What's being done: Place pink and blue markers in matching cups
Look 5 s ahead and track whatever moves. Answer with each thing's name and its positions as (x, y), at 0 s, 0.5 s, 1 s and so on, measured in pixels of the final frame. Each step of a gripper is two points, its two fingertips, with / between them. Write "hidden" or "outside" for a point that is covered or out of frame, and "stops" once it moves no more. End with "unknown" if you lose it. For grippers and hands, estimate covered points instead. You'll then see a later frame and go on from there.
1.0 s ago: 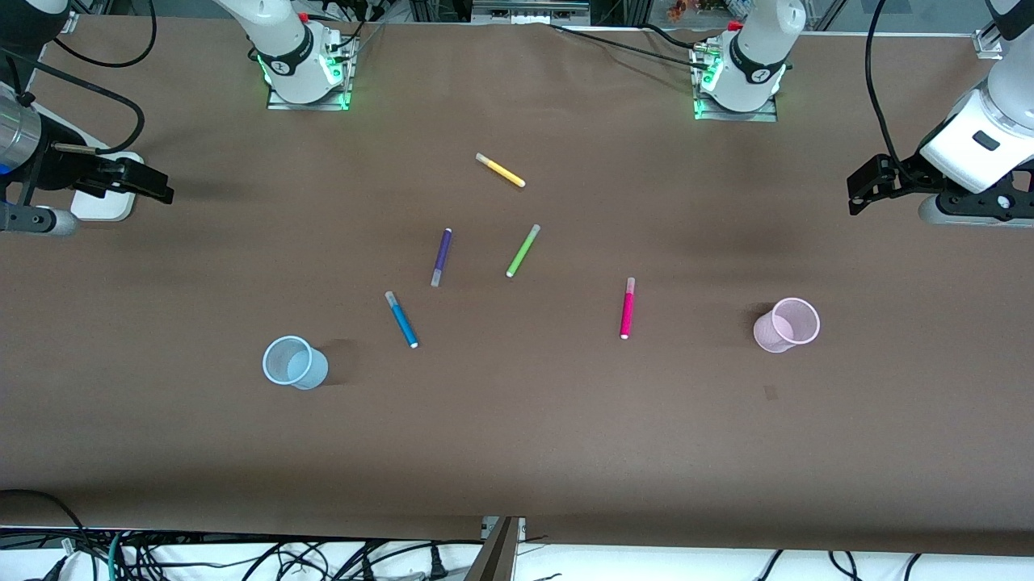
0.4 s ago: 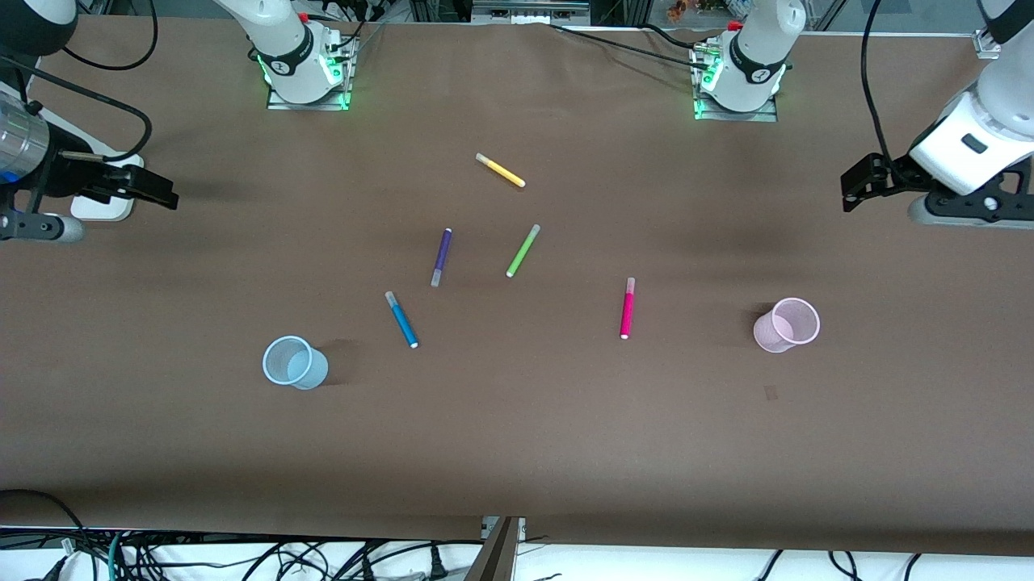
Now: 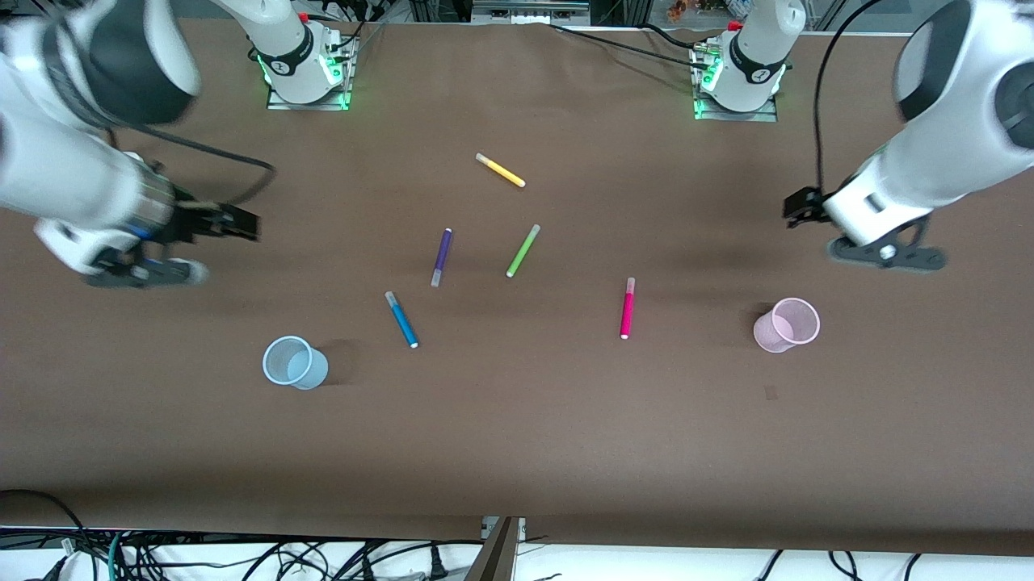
blue marker: (401, 320) (401, 320) (401, 320) (398, 323) (396, 326) (396, 331) hidden hidden (271, 355) (281, 358) hidden
pink marker: (627, 308) (627, 308) (627, 308) (627, 308) (627, 308) (650, 306) (703, 301) (732, 299) hidden hidden hidden
robot's left gripper: (793, 222)/(853, 230) (688, 263)/(735, 278) (629, 278)/(668, 295) (614, 283)/(644, 296) (621, 286)/(634, 292) (628, 289)/(634, 293) (677, 277)/(685, 281) (808, 272)/(816, 278) (849, 283)/(856, 290) (835, 283)/(849, 300) (811, 278)/(854, 313)
robot's right gripper: (194, 238)/(252, 236) (314, 286)/(363, 277) (356, 313)/(399, 304) (368, 322)/(407, 309) (383, 315)/(392, 312) (368, 319)/(376, 315) (251, 333)/(258, 326) (223, 352)/(228, 344) (250, 355)/(253, 347) (245, 372)/(260, 338) (230, 365)/(282, 337)

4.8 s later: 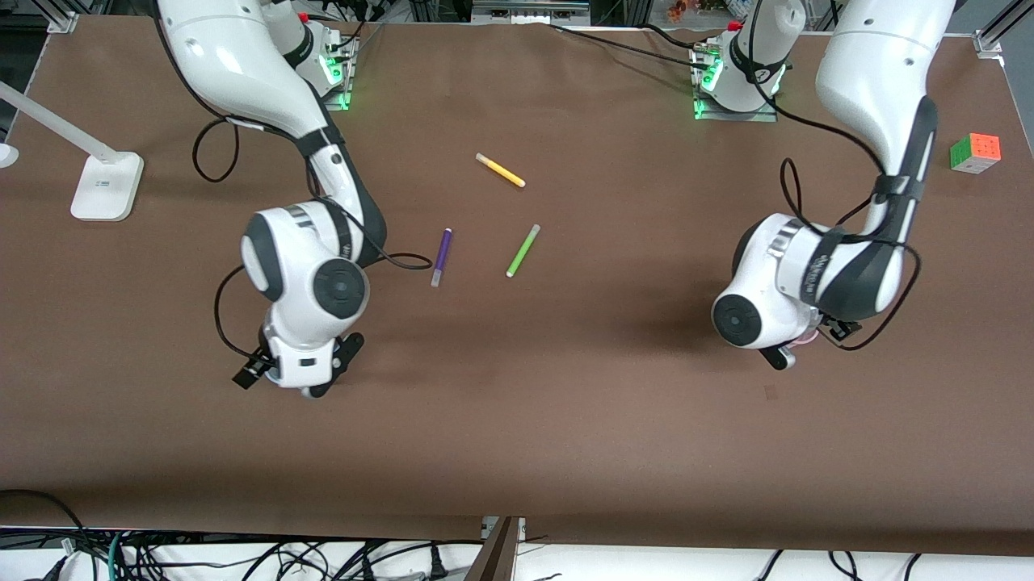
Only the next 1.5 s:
robot's left gripper: (821, 281)/(852, 312) (817, 276)/(870, 306) (866, 262)/(932, 288) (865, 235)/(933, 240)
robot's right gripper: (245, 375)/(282, 338) (179, 337)/(238, 320) (125, 287)/(188, 283) (96, 225)/(160, 222)

